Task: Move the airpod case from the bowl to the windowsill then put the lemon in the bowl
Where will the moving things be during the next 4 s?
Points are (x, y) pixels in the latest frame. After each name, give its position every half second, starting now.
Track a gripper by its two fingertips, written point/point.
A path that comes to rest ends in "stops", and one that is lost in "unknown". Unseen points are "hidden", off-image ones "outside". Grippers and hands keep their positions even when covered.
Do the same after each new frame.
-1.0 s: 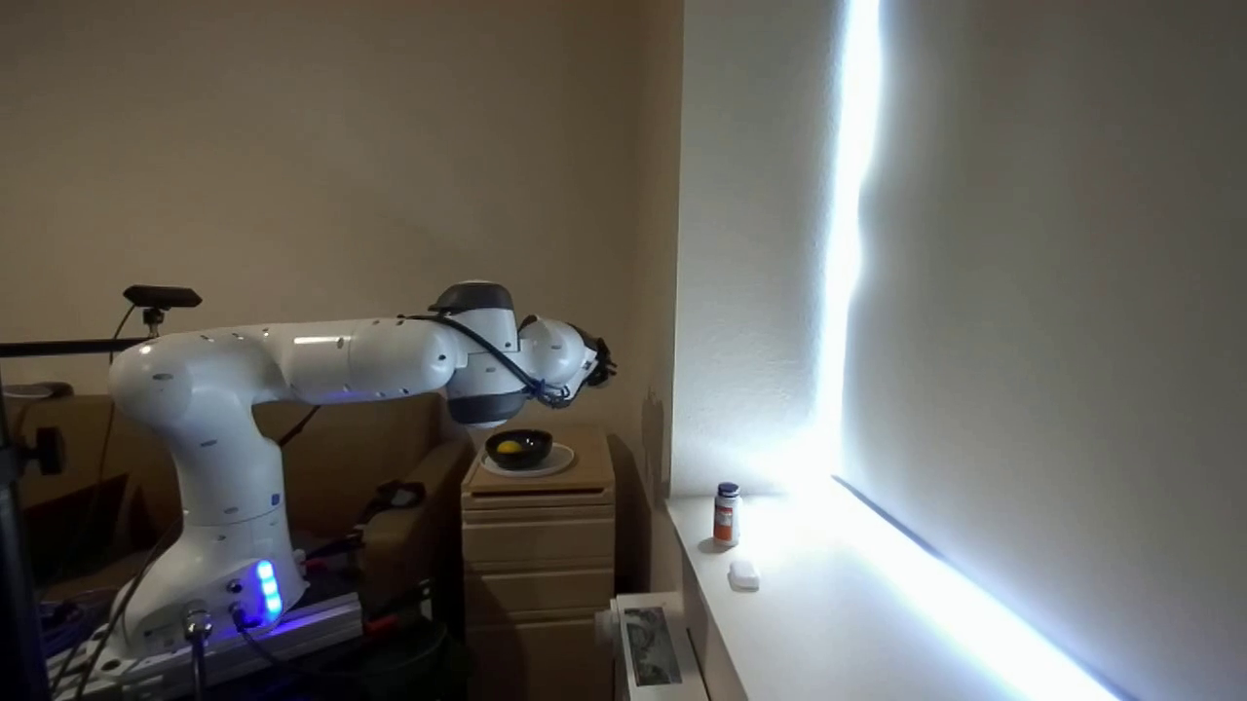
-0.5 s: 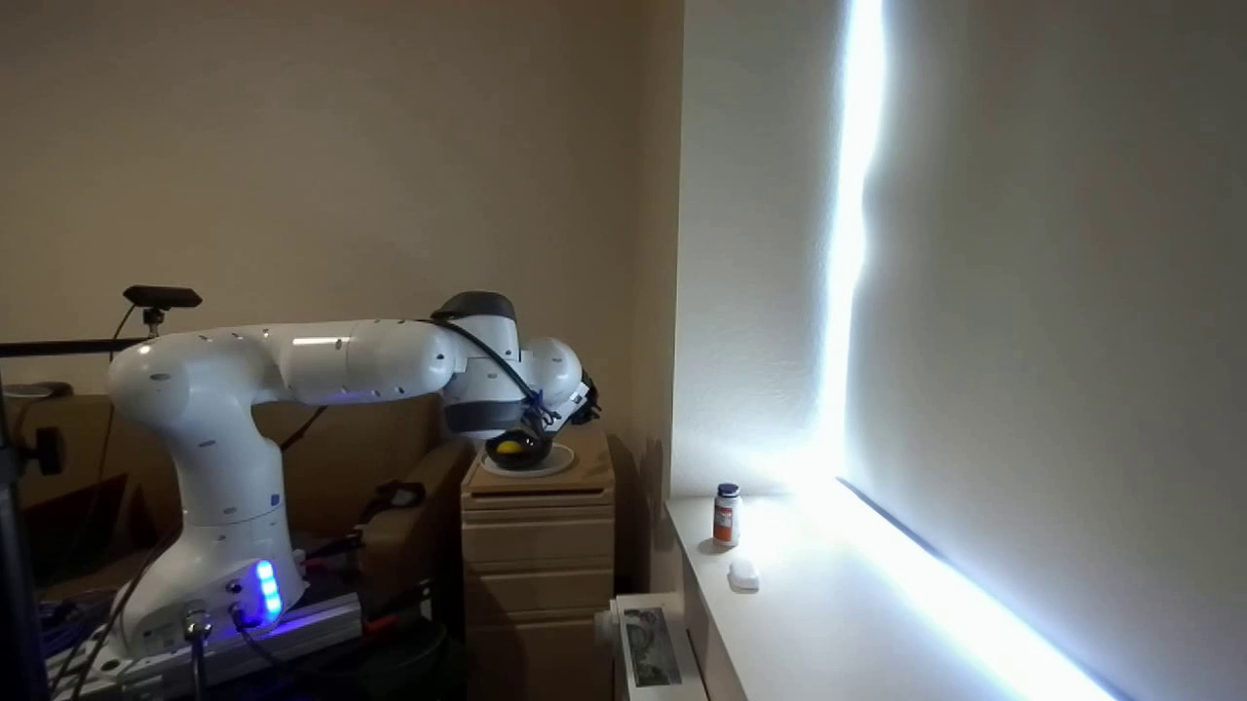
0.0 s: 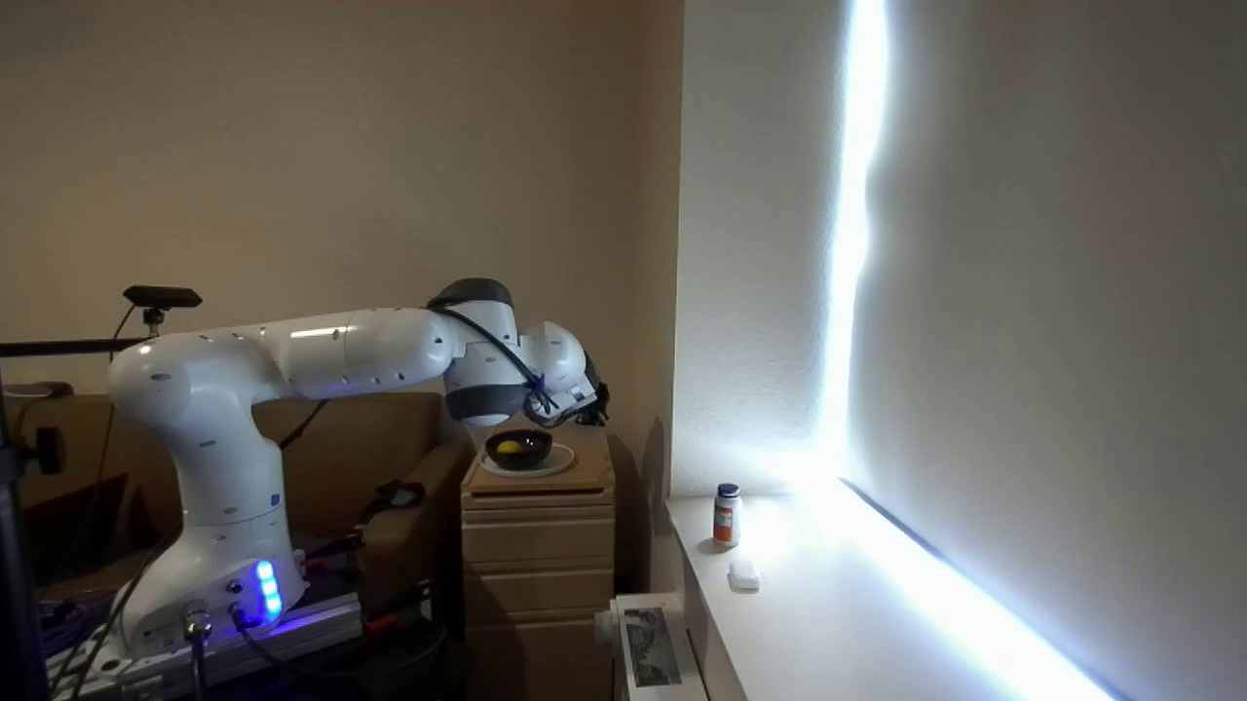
gripper: (602, 424)/(604, 419) (605, 420)/(608, 415) (594, 441)/(599, 438) (596, 455)/(600, 452) (596, 462)/(601, 459) (594, 466)/(599, 464) (595, 467)/(600, 464) (589, 466)/(605, 456) (588, 457)/(611, 440)

